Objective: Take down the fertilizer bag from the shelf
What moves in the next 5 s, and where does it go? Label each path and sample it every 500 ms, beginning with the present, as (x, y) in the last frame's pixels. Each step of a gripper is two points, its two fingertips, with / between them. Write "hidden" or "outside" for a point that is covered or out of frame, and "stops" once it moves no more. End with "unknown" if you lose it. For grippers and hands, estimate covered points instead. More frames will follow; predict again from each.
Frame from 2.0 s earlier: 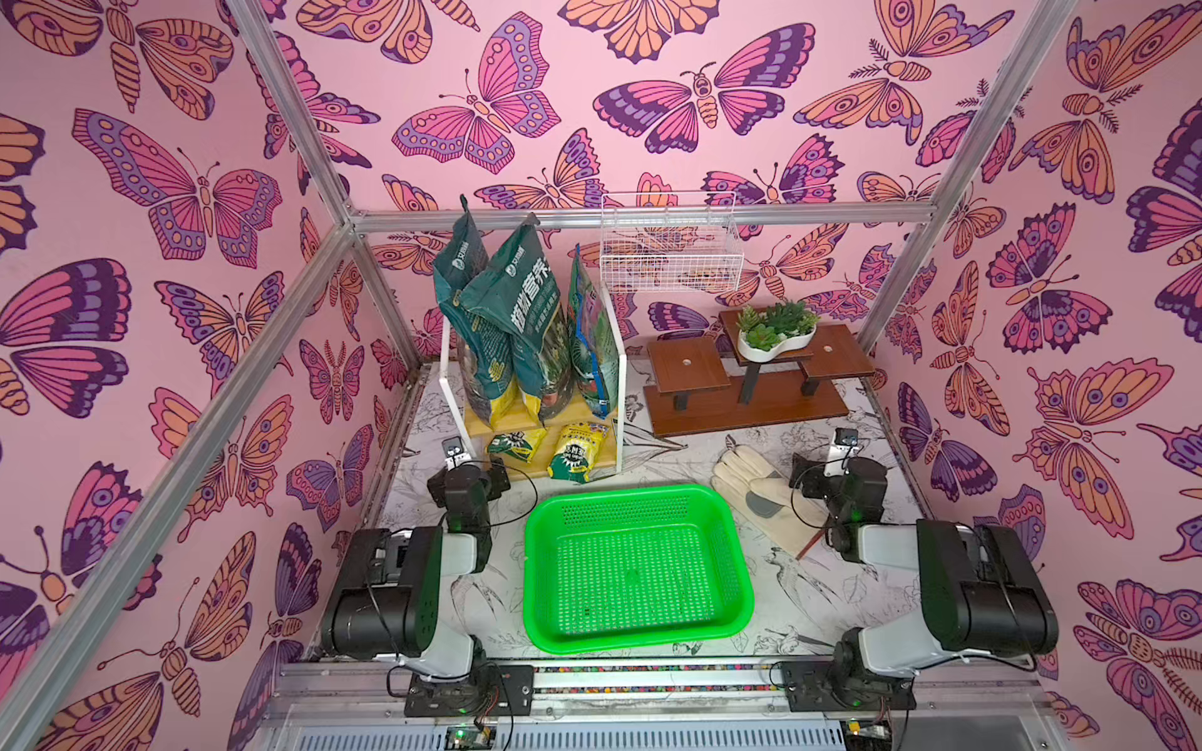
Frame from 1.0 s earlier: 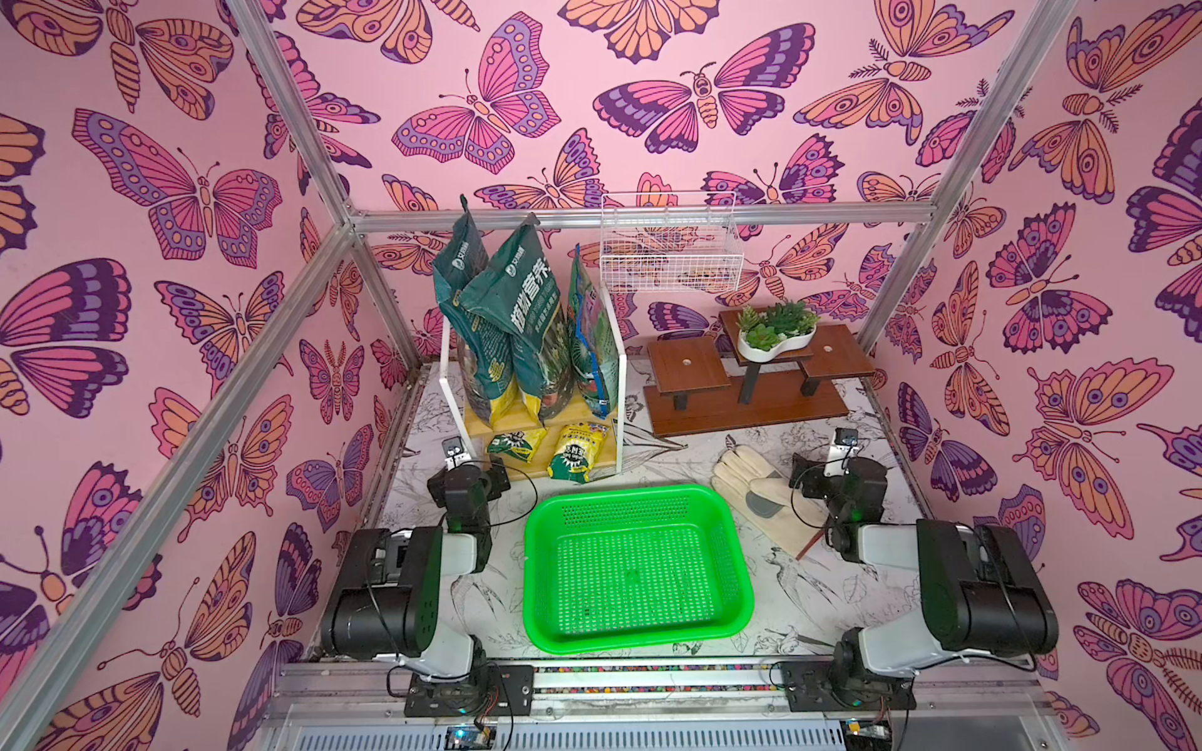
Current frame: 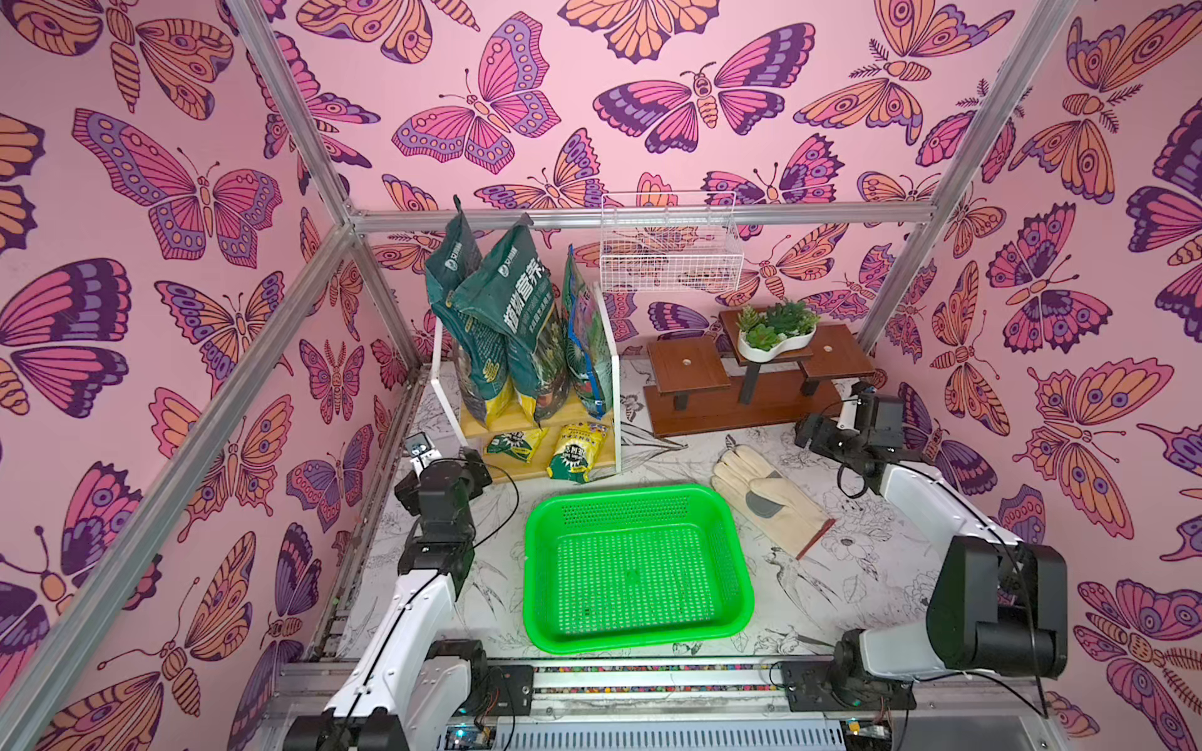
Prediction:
green plastic basket: (637, 567) (637, 567) (637, 567) (652, 560) (684, 537) stops
robot's left gripper: (414, 474)/(464, 451) (432, 513)/(475, 480) (440, 516)/(483, 485) (440, 516)/(484, 485) (444, 514)/(487, 484) (453, 504)/(497, 475) (420, 412)/(473, 383) (422, 342)/(476, 321) (433, 329)/(473, 312) (459, 311)/(460, 311) (452, 297)/(454, 296)
robot's right gripper: (797, 426)/(839, 442) (747, 474)/(784, 478) (719, 531)/(742, 530) (730, 522)/(741, 521) (766, 507)/(781, 507) (755, 476)/(806, 475) (750, 433)/(796, 439) (743, 439)/(787, 444) (743, 445)/(786, 450) stops

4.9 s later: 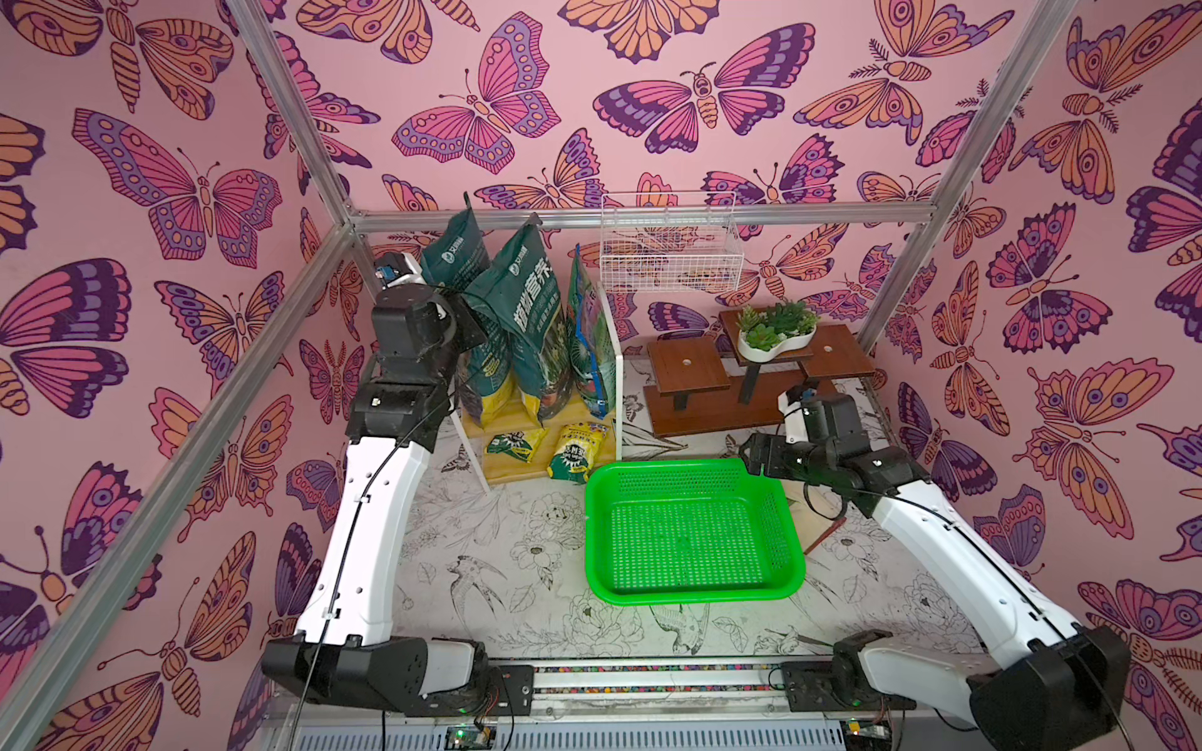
teal and yellow fertilizer bag: (470, 317) (440, 299) (446, 290) (509, 297) (568, 304) (611, 311) (643, 335) (688, 363) (681, 380) (685, 390) (713, 414)
robot's left gripper: (456, 302)/(458, 301) (443, 281)/(444, 281) (417, 276)/(418, 276) (527, 269)/(528, 268) (557, 277)/(557, 276) (591, 294)/(591, 294) (631, 314)/(632, 314) (663, 345)/(663, 345) (664, 362)/(664, 362) (664, 364)/(664, 363) (681, 368)/(681, 367)
robot's right gripper: (740, 451)/(782, 456) (737, 453)/(777, 458) (735, 453)/(774, 458) (738, 446)/(782, 448) (737, 441)/(779, 442) (736, 443)/(779, 442) (757, 414)/(787, 412) (769, 379)/(778, 356) (766, 343)/(766, 320) (742, 353)/(737, 335) (748, 361)/(748, 360)

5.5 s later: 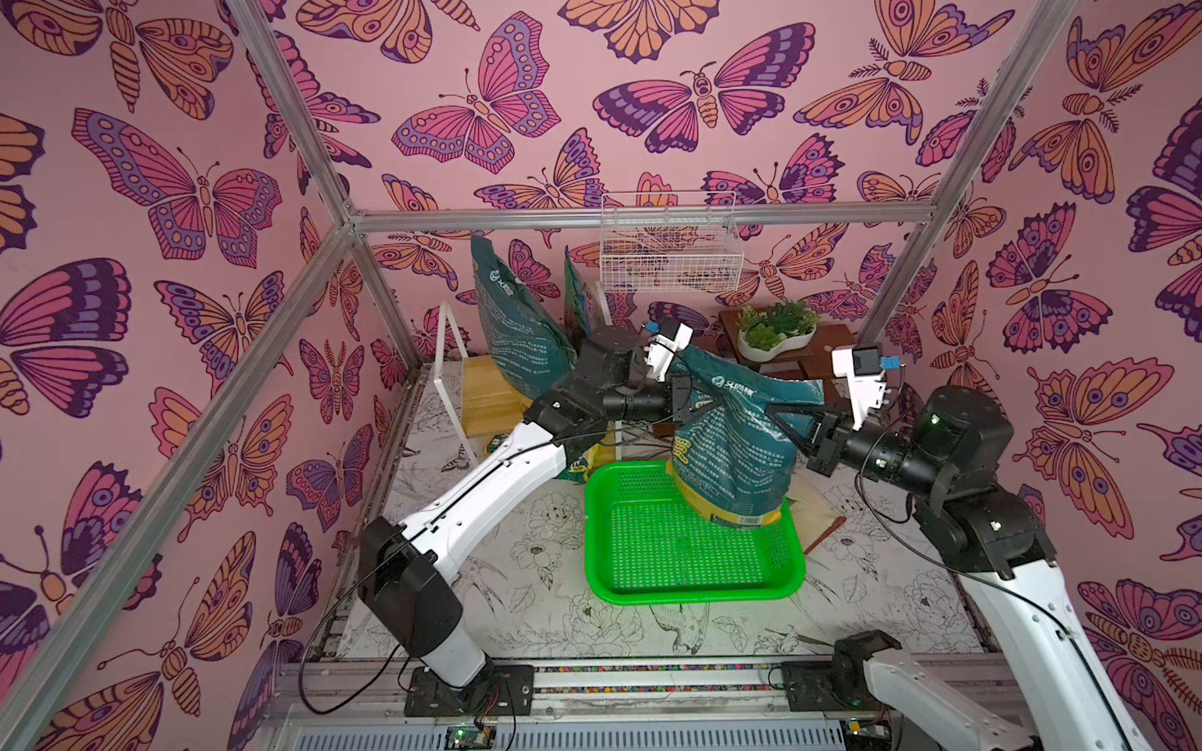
teal and yellow fertilizer bag: (740, 437) (745, 460) (750, 476) (750, 497) stops
robot's left gripper: (723, 400)/(724, 400) (745, 424)/(746, 424) (760, 427)/(761, 427) (755, 443)/(760, 443) (739, 435)/(775, 434) (718, 407)/(754, 410) (699, 407)/(738, 412) (633, 366)/(685, 375) (527, 344)/(585, 342) (525, 336)/(584, 327) (525, 332)/(578, 323)
robot's right gripper: (767, 409)/(768, 408) (767, 440)/(768, 440) (763, 448)/(764, 448) (761, 475)/(762, 475) (746, 480)/(770, 477) (748, 478)/(785, 474) (758, 451)/(794, 440) (704, 401)/(741, 389) (703, 391)/(743, 379) (706, 406)/(746, 394) (709, 409)/(750, 396)

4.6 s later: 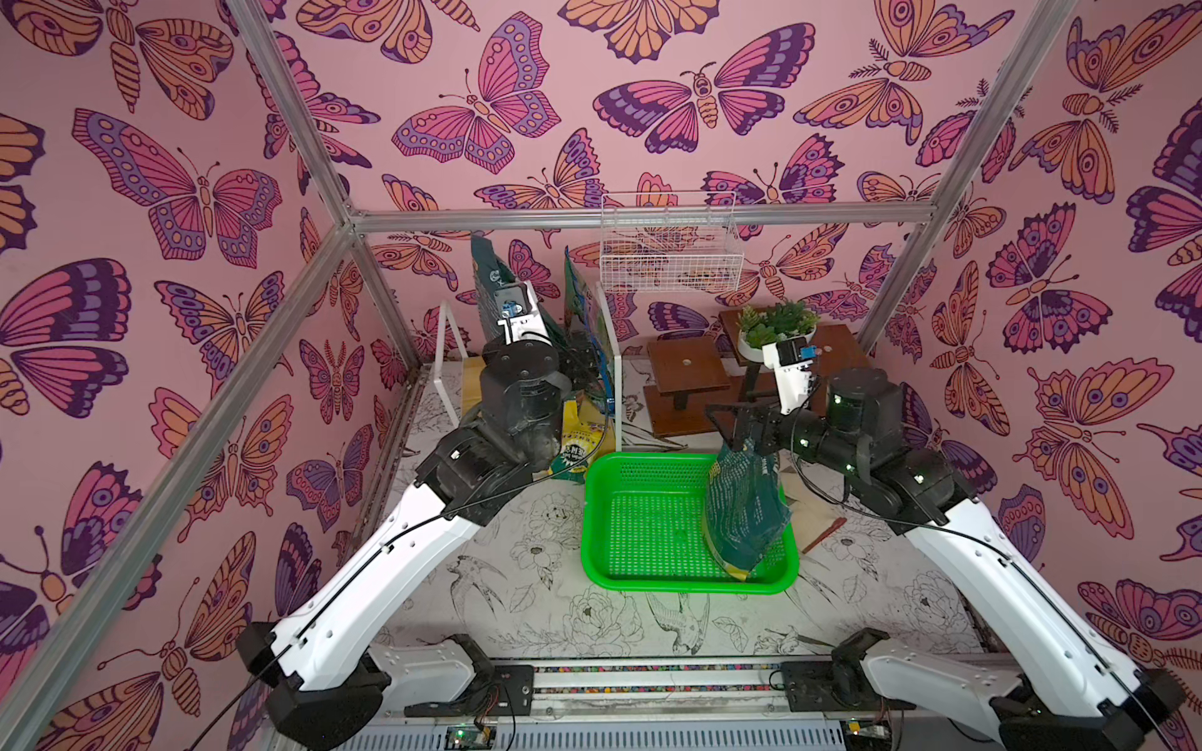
teal fertilizer bag with large white characters: (528, 332) (526, 334) (508, 336) (516, 339) (519, 365) (541, 385) (592, 398) (646, 391) (642, 400) (648, 390) (645, 390)
robot's left gripper: (519, 329)/(577, 320) (526, 336)/(577, 328) (517, 329)/(543, 323) (522, 336)/(524, 335) (514, 344)/(517, 344) (529, 345)/(531, 345) (573, 357)/(574, 358) (638, 368)/(639, 369) (638, 360)/(639, 360) stops
robot's right gripper: (706, 409)/(746, 397) (710, 409)/(751, 396) (710, 409)/(752, 396) (711, 414)/(754, 401) (711, 415)/(755, 400) (708, 419)/(749, 401) (712, 390)/(743, 369) (730, 355)/(736, 338) (737, 322)/(730, 304) (715, 282)/(701, 268) (707, 302)/(696, 293)

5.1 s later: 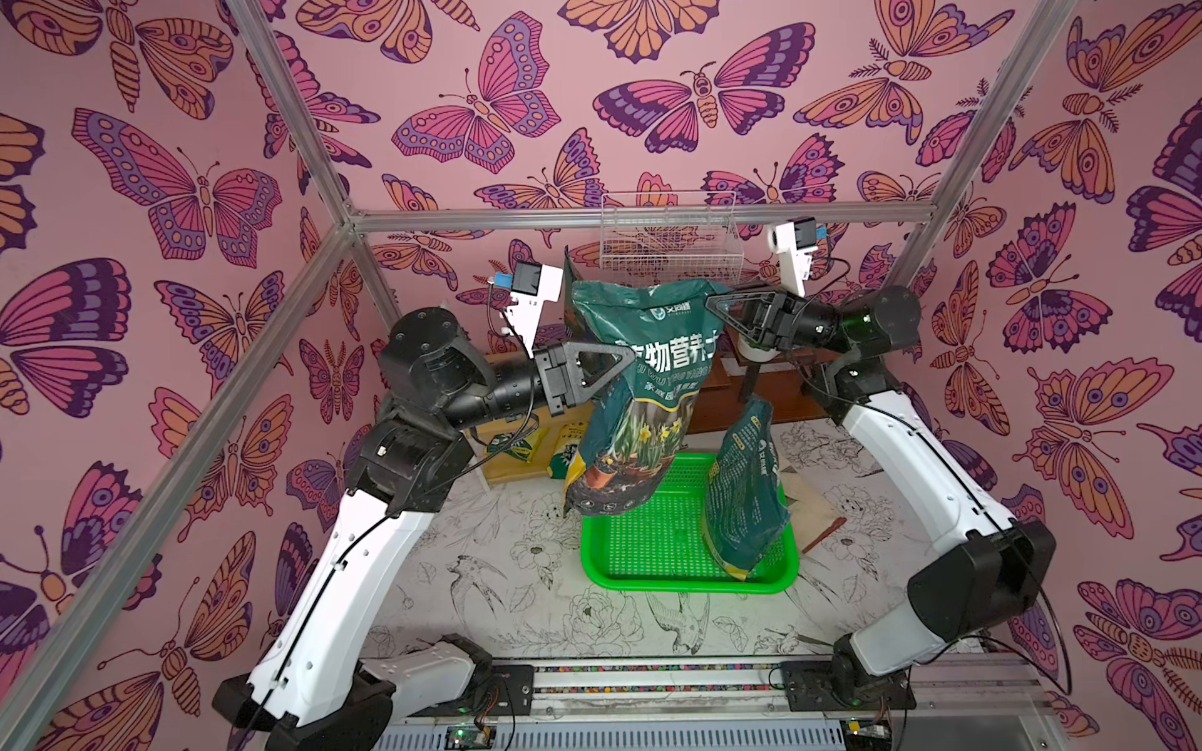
teal fertilizer bag with large white characters: (644, 391) (660, 393) (680, 432) (679, 463) (690, 483) stops
robot's left gripper: (633, 353)/(634, 353) (617, 356)/(618, 356) (652, 387)/(653, 387) (670, 406)/(672, 406) (688, 428)/(690, 428) (677, 437)/(700, 437) (629, 382)/(677, 391) (542, 358)/(604, 362) (545, 365)/(605, 366) (560, 352)/(616, 351) (579, 344)/(605, 343)
robot's right gripper: (705, 304)/(700, 300) (711, 340)/(711, 339) (693, 427)/(694, 426) (684, 456)/(686, 454) (699, 473)/(700, 472) (693, 489)/(695, 487) (681, 497)/(702, 476) (689, 499)/(718, 471) (715, 461)/(756, 428) (696, 431)/(743, 404) (707, 427)/(756, 400)

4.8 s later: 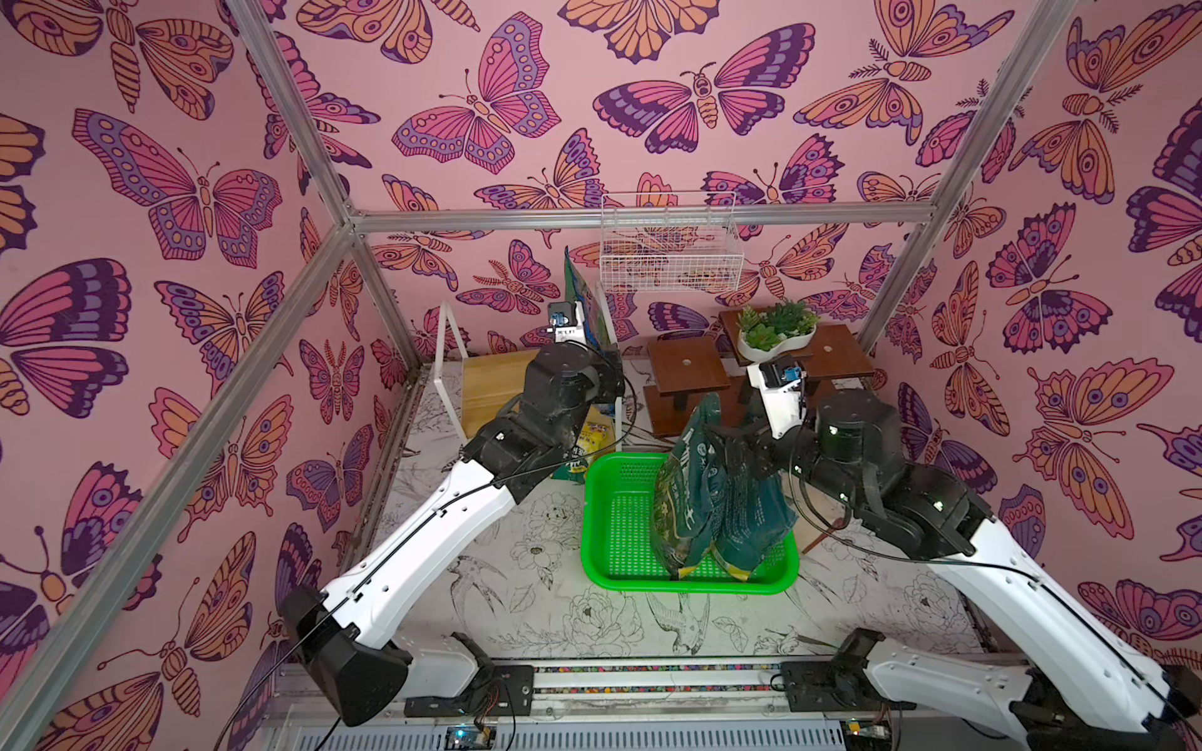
blue and green fertilizer bag: (588, 338) (585, 338) (572, 345) (567, 383) (570, 403) (590, 408) (591, 411) (617, 443) (633, 460) (639, 474) (634, 486)
robot's left gripper: (571, 348)/(617, 347) (590, 343)/(591, 343) (558, 335)/(559, 335) (555, 330)/(557, 330) (559, 338)/(560, 338) (580, 351)/(580, 351) (589, 354)/(590, 354) (610, 380)/(611, 380) (625, 406)/(625, 407) (633, 426)/(634, 427) (648, 453)/(649, 453)
robot's right gripper: (704, 428)/(753, 401) (709, 427)/(758, 401) (711, 427)/(760, 401) (695, 430)/(738, 401) (671, 413)/(708, 381) (667, 416)/(700, 382) (645, 413)/(684, 369) (639, 394)/(685, 351) (664, 394)/(715, 356) (671, 396)/(725, 359) (672, 400)/(725, 364)

